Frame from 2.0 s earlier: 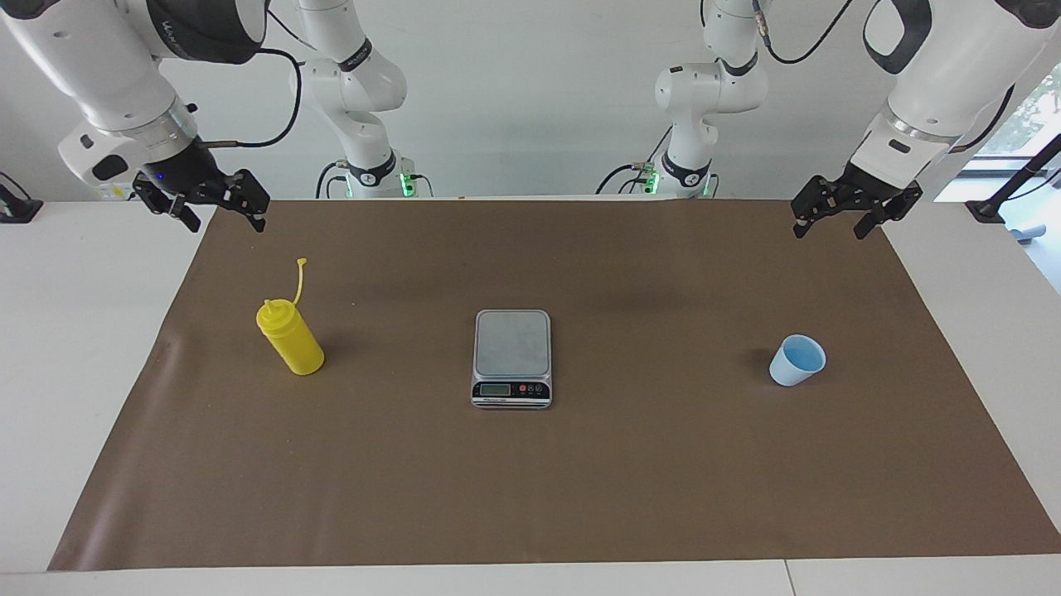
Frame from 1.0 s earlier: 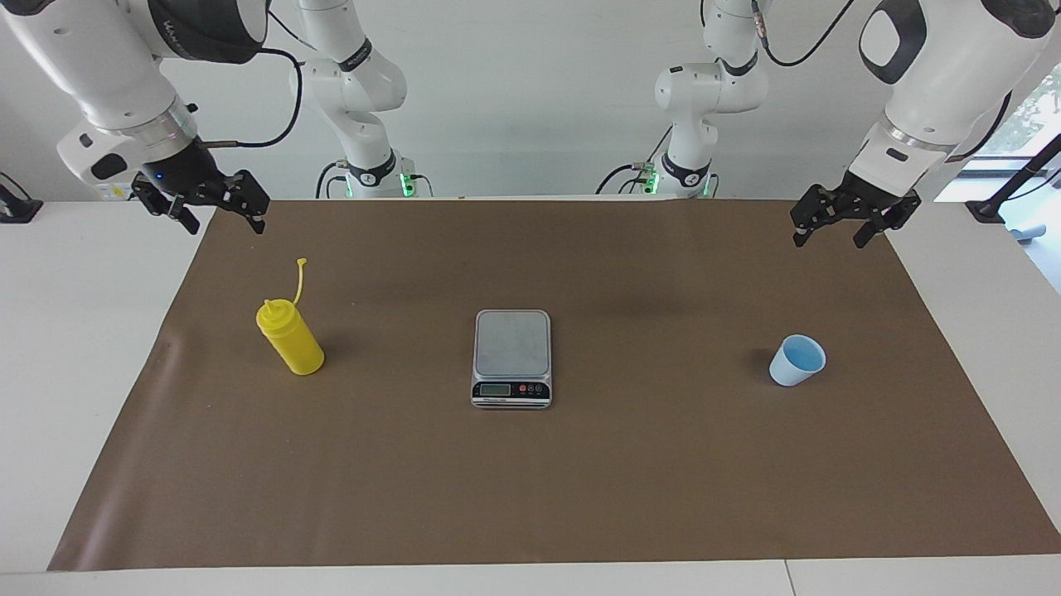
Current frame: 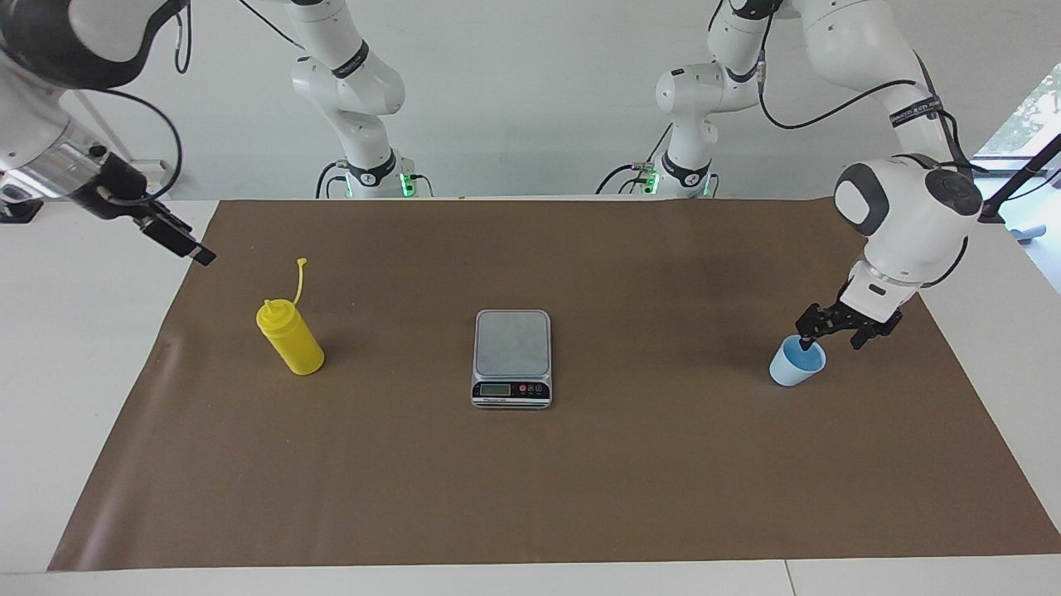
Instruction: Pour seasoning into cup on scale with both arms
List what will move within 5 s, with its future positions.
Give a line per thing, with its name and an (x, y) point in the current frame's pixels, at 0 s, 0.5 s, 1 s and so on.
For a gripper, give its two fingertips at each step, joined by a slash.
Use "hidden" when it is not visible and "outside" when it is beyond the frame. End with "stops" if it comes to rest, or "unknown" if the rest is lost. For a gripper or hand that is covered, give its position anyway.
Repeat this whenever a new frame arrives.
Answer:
yellow squeeze bottle: (290, 336) (290, 336) (290, 336) (290, 336) (290, 336) (290, 336) (291, 339) (301, 342) (326, 346) (382, 338) (426, 331)
light blue cup: (797, 359) (797, 359) (787, 355) (723, 341) (601, 329) (538, 333) (518, 337) stops
robot's left gripper: (806, 345)/(854, 344) (799, 358)/(831, 356) (807, 361)/(809, 361) (734, 347)/(736, 347) (598, 321)/(599, 321) (540, 329)/(542, 328) (533, 336)/(534, 336) (516, 335)/(547, 328) (577, 318)/(625, 310) (697, 297)/(749, 292) (760, 257)/(814, 255)
robot's right gripper: (187, 233)/(209, 258) (176, 272)/(171, 308) (196, 303)/(181, 346) (245, 311)/(233, 352) (287, 321)/(277, 360) (298, 332)/(287, 370) (302, 341)/(294, 367) (310, 343)/(303, 369) (324, 347)/(317, 375) (369, 337)/(370, 366) (398, 330)/(408, 358)

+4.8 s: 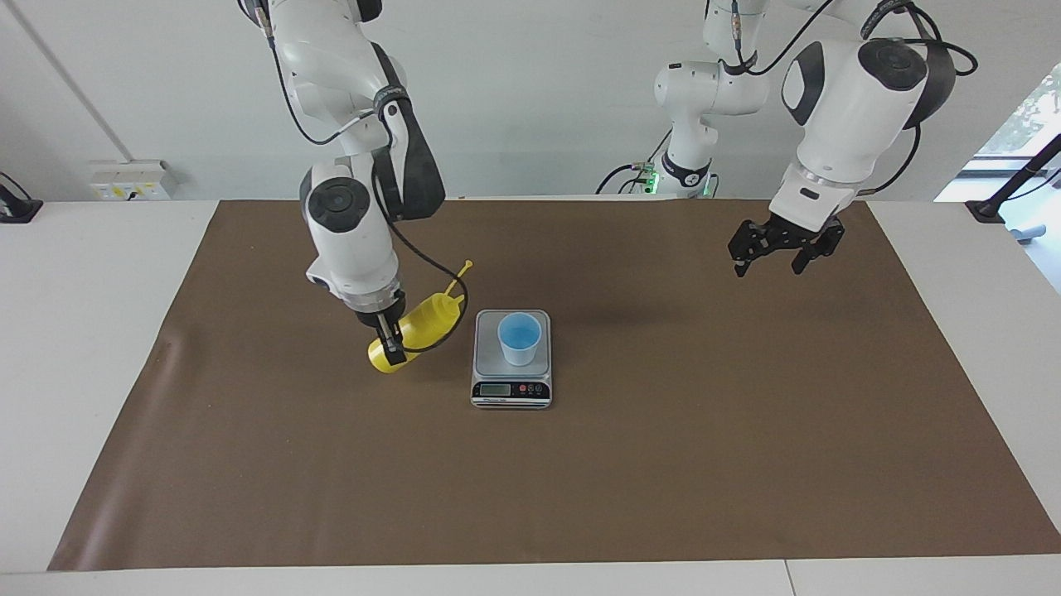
yellow squeeze bottle: (418, 329) (438, 334) (427, 347) (427, 346) (428, 346) (444, 341) (444, 341) (442, 344) (440, 344) (432, 336) (392, 317)
robot's left gripper: (744, 271)/(796, 268) (784, 240)/(839, 239) (803, 227)/(858, 227) stops
robot's right gripper: (393, 331)/(400, 359) (408, 328)/(418, 357) (396, 343)/(403, 374) (394, 334)/(400, 365) (399, 334)/(405, 366) (413, 332)/(422, 362) (413, 333)/(423, 363) (410, 334)/(420, 364) (410, 335)/(419, 365) (404, 329)/(413, 360) (363, 312)/(368, 344)

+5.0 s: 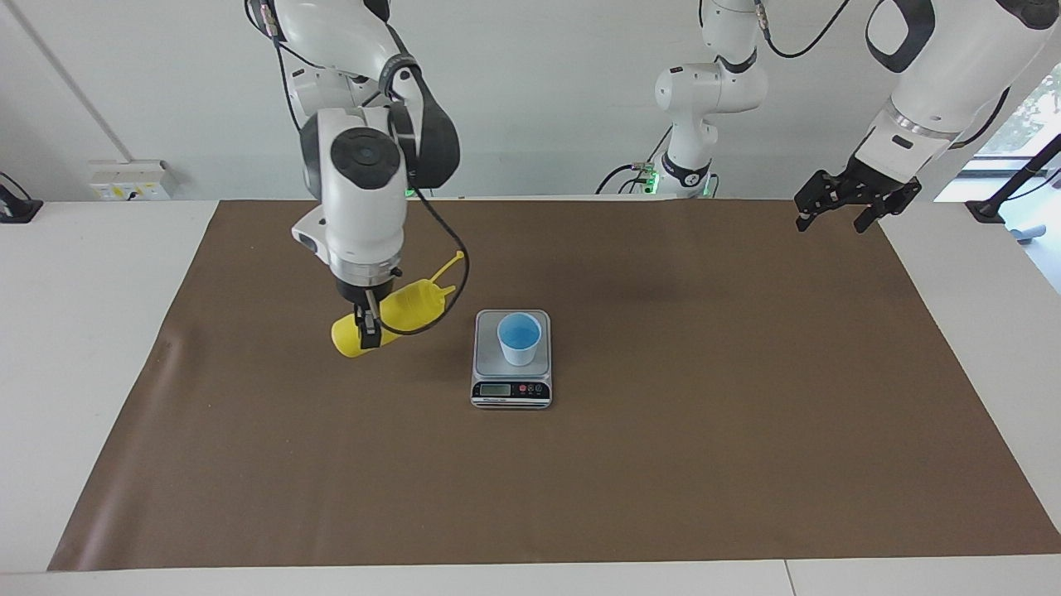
yellow squeeze bottle: (391, 316) (306, 305) (261, 308) (252, 323) (266, 336) stops
robot's right gripper: (362, 311)/(367, 343) (292, 306)/(288, 338) (273, 312)/(262, 341) (268, 327)/(255, 353) (283, 338)/(269, 364) (289, 340)/(276, 366) (265, 312)/(248, 352) (228, 232)/(226, 264) (243, 210)/(272, 232) (218, 212)/(275, 220) (240, 207)/(295, 215)

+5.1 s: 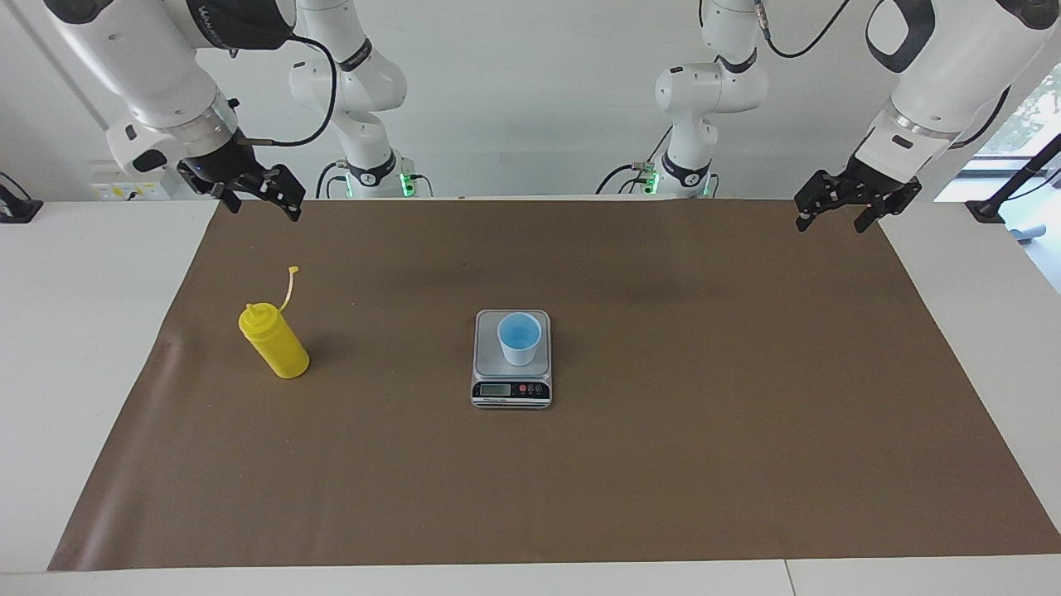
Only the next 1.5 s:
robot's right gripper: (238, 207)/(294, 215) (220, 202)/(275, 211) (214, 200)/(270, 206) (209, 209)/(266, 215)

